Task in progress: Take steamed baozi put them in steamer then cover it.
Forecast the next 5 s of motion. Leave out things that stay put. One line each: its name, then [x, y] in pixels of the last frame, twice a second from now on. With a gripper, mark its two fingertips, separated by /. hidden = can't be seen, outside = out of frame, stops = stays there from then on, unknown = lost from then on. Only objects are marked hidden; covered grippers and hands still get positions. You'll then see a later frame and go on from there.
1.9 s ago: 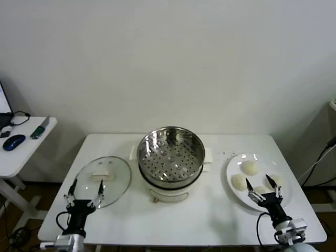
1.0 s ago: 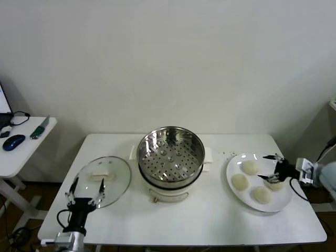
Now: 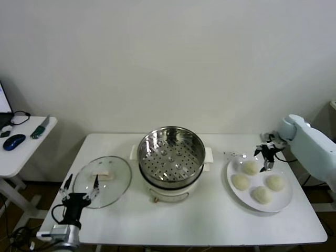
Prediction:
white baozi: [250, 167] [250, 166] [250, 165] [249, 164] [235, 134] [204, 118] [181, 132] [173, 144] stops
robot's right gripper: [256, 157]/[261, 173] [252, 160]/[258, 175] [249, 161]/[254, 174] [249, 156]/[255, 169] [231, 126]/[241, 137] [192, 114]/[207, 120] [171, 132]/[186, 134] [167, 145]/[182, 145] [166, 144]/[185, 144] [177, 127]/[195, 134] [218, 129]/[228, 145]

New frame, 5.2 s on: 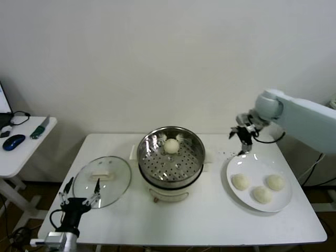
white baozi: [240, 182] [240, 182] [240, 182] [237, 166] [234, 149] [208, 138] [167, 131] [162, 144] [157, 157] [156, 159] [156, 159]
robot's right gripper: [233, 141]/[240, 159] [242, 168]/[248, 186] [241, 174]/[247, 191] [240, 176]/[244, 190] [239, 156]/[243, 169] [209, 118]/[212, 131] [168, 128]/[171, 141] [158, 149]/[162, 162] [158, 150]/[163, 166] [176, 134]/[183, 150] [227, 145]/[235, 163]

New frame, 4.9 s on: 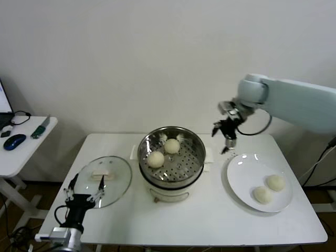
white baozi: [262, 195] [262, 195] [262, 195] [262, 194] [259, 190] [238, 143] [194, 137] [177, 160] [173, 169] stops
robot's right gripper: [217, 139]/[225, 156] [251, 170]/[260, 188] [262, 184]/[271, 203] [261, 188]/[269, 204] [257, 184]/[265, 198] [232, 138]/[245, 149] [187, 135]/[204, 139] [171, 160]/[188, 159] [166, 170]/[186, 168] [169, 156]/[190, 156] [207, 133]/[222, 146]

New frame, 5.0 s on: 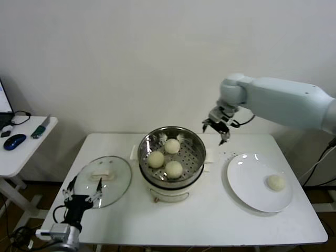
white baozi: [275, 183] [275, 183] [275, 183] [276, 182] [268, 177] [240, 156] [212, 135] [192, 139] [186, 153] [187, 156] [187, 156]
robot's left gripper: [75, 176]/[99, 177] [75, 176]/[100, 178] [76, 177]/[100, 178] [78, 178]/[102, 180] [78, 179]/[102, 181] [80, 179]/[104, 181] [88, 177]/[112, 179] [92, 177]/[115, 179] [88, 177]/[112, 179] stops
robot's right gripper: [207, 133]/[222, 146] [252, 149]/[261, 166] [272, 169]/[280, 186] [276, 175]/[284, 192] [274, 176]/[280, 190] [258, 151]/[263, 163] [217, 120]/[219, 133] [191, 134]/[194, 147] [187, 150]/[190, 163] [189, 150]/[192, 164] [189, 146]/[192, 162]

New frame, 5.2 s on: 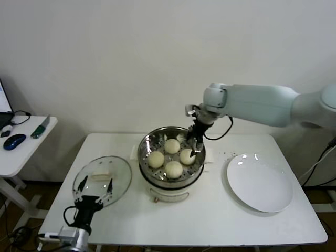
glass lid with white handle: [102, 182] [102, 182] [102, 182] [102, 182] [102, 182] [102, 182] [102, 182] [102, 182] [101, 181] [101, 178] [109, 163]
robot's left gripper: [86, 175]/[110, 178] [83, 174]/[107, 176] [83, 173]/[108, 175] [77, 170]/[101, 176] [78, 168]/[92, 182] [95, 170]/[102, 184] [99, 163]/[103, 176] [96, 158]/[100, 170] [99, 161]/[101, 166] [96, 161]/[96, 162] [79, 151]/[80, 152]
robot's right gripper: [190, 141]/[192, 157] [192, 122]/[189, 140] [212, 120]/[201, 135] [231, 128]/[215, 138] [255, 151]/[236, 155] [261, 164]/[242, 167] [264, 167]/[244, 169] [261, 167]/[241, 171] stops

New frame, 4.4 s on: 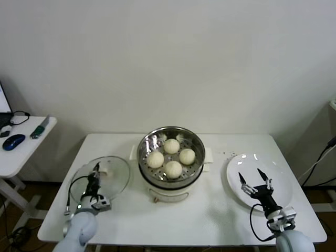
glass lid with white handle: [100, 181] [107, 166] [115, 151] [126, 140] [152, 145] [168, 148] [169, 151] [171, 153] stops
robot's left gripper: [98, 163]/[99, 164] [82, 154]/[83, 155] [80, 134]/[81, 135] [121, 118]/[121, 120] [154, 121]/[154, 122] [166, 128]/[166, 129] [170, 132]/[170, 133] [170, 132]/[170, 133] [168, 133]/[168, 135] [167, 132]/[168, 138] [159, 131]/[164, 146]
robot's right gripper: [258, 170]/[239, 173] [259, 168]/[240, 172] [257, 162]/[239, 167] [255, 158]/[237, 164] [264, 160]/[246, 165] [269, 162]/[250, 166] stops

